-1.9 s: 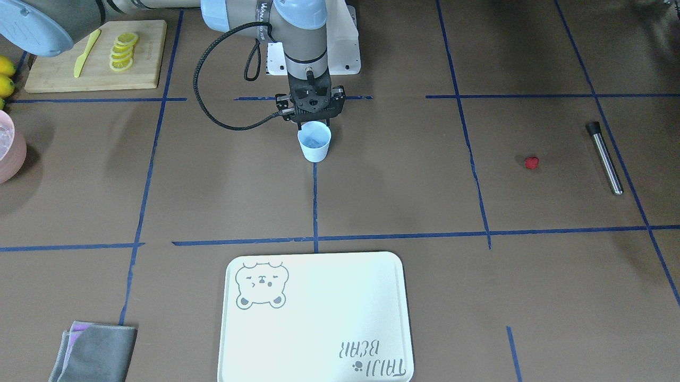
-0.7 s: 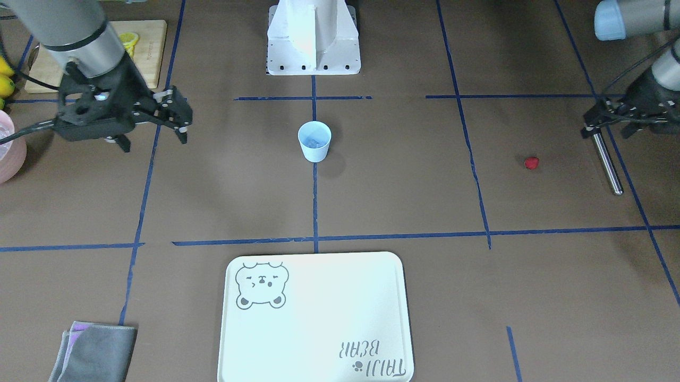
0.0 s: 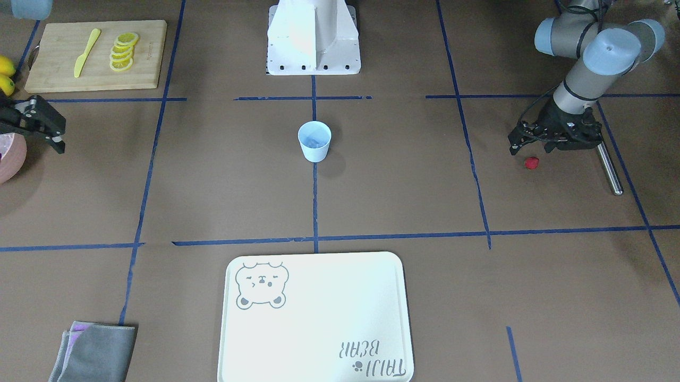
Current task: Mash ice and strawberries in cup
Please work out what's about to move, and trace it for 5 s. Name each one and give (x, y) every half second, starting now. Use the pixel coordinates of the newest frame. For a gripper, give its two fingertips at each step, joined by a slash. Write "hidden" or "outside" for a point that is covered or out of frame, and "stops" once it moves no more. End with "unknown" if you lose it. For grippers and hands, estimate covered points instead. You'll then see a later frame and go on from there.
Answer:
robot's left gripper: (542, 152)/(510, 153) (543, 153)/(511, 155) (545, 155)/(515, 157) (547, 160)/(518, 163) (548, 162)/(520, 165) (545, 164)/(519, 166) (542, 165)/(521, 167) (544, 164)/(524, 166) (542, 164)/(524, 166) (538, 164)/(527, 165) (535, 159)/(525, 160)
robot's right gripper: (44, 148)/outside (38, 147)/outside (37, 147)/outside (38, 146)/outside (38, 146)/outside (38, 146)/outside (38, 145)/outside (39, 144)/outside (38, 144)/outside (39, 144)/outside (28, 143)/outside

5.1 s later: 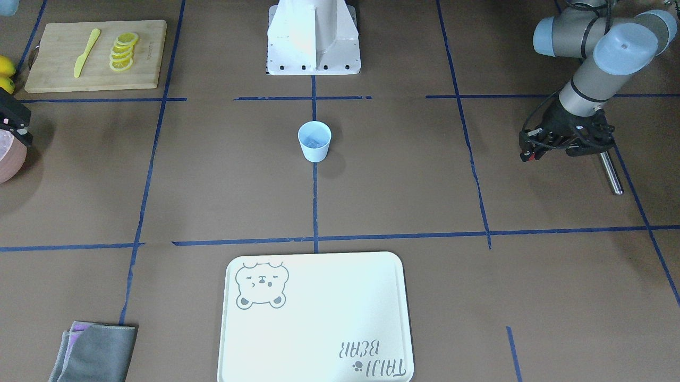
red strawberry: (530, 156) (445, 141) (396, 133) (352, 127) (312, 122) (312, 132) (311, 140) stops
robot's left gripper: (528, 157)/(518, 158) (467, 148)/(455, 150) (386, 126)/(374, 127) (342, 125)/(330, 126) (327, 121)/(315, 122) (321, 125)/(309, 126) (325, 125)/(304, 127) (332, 127)/(305, 130) (396, 129)/(358, 132) (488, 141)/(445, 141) (596, 144)/(550, 143)
robot's right gripper: (15, 142)/outside outside outside outside outside outside outside outside outside outside outside

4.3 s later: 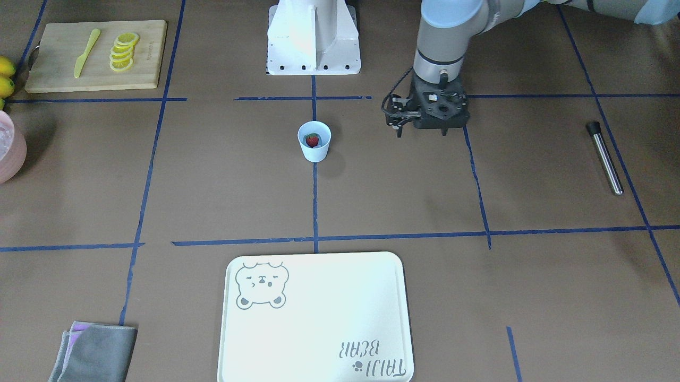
robot's left gripper: (451, 135)/(410, 136) (556, 146)/(511, 145) (638, 143)/(593, 142) (647, 172)/(608, 173) (649, 176)/(612, 179) (648, 178)/(614, 183) (643, 178)/(610, 182) (631, 177)/(598, 180) (629, 176)/(598, 180) (625, 176)/(598, 179) (620, 177)/(600, 179)

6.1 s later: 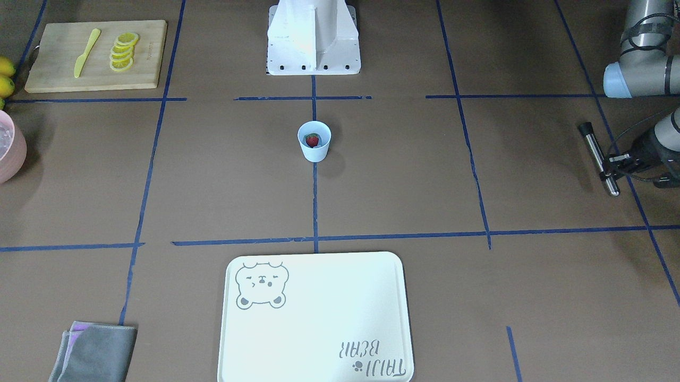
steel muddler with black tip: (599, 158) (592, 159) (585, 159) (577, 160) (523, 146) (465, 131) (412, 110) (361, 88) (331, 81) (323, 89) (316, 96)
robot's left gripper: (612, 177)/(602, 178) (602, 177)/(592, 177) (589, 175)/(577, 172) (588, 180)/(574, 177) (581, 161)/(566, 157) (479, 141)/(464, 134) (405, 122)/(390, 114) (357, 95)/(344, 87) (342, 70)/(329, 62) (326, 79)/(314, 71) (323, 99)/(312, 90)

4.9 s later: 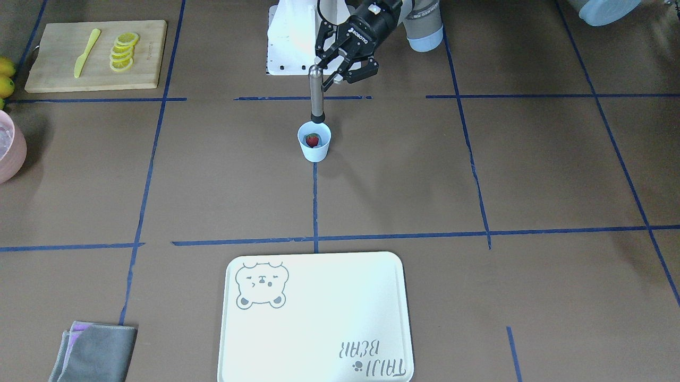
steel muddler with black tip: (317, 94) (315, 101) (313, 108) (313, 113) (315, 117) (316, 121) (317, 124) (317, 127) (316, 124) (335, 126) (388, 143)
robot's left gripper: (320, 89)/(310, 81) (325, 114)/(315, 105) (319, 108)/(309, 98) (318, 106)/(308, 97) (320, 109)/(310, 100) (320, 114)/(311, 105) (320, 118)/(311, 109) (322, 124)/(313, 116) (321, 124)/(312, 115) (320, 112)/(311, 102) (330, 113)/(320, 102)

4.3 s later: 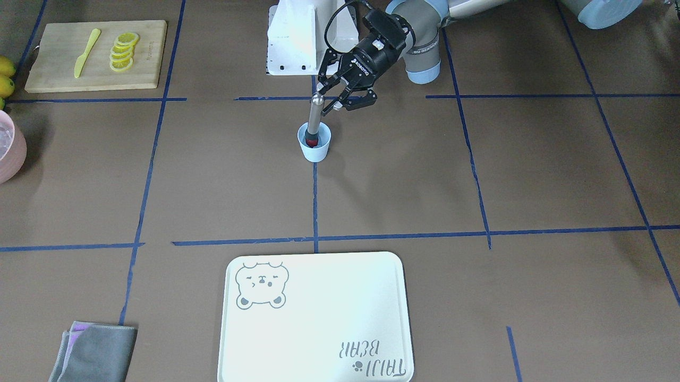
steel muddler with black tip: (314, 119) (368, 136) (421, 154) (472, 165) (517, 154) (563, 142) (602, 134) (610, 141) (619, 148) (621, 156) (619, 163)
robot's left gripper: (320, 116)/(311, 107) (322, 108)/(312, 97) (363, 136)/(351, 125) (471, 178)/(457, 170) (549, 178)/(535, 174) (589, 160)/(576, 158) (612, 154)/(600, 153) (624, 156)/(613, 157) (629, 167)/(619, 167) (630, 176)/(619, 176) (630, 182)/(619, 183)

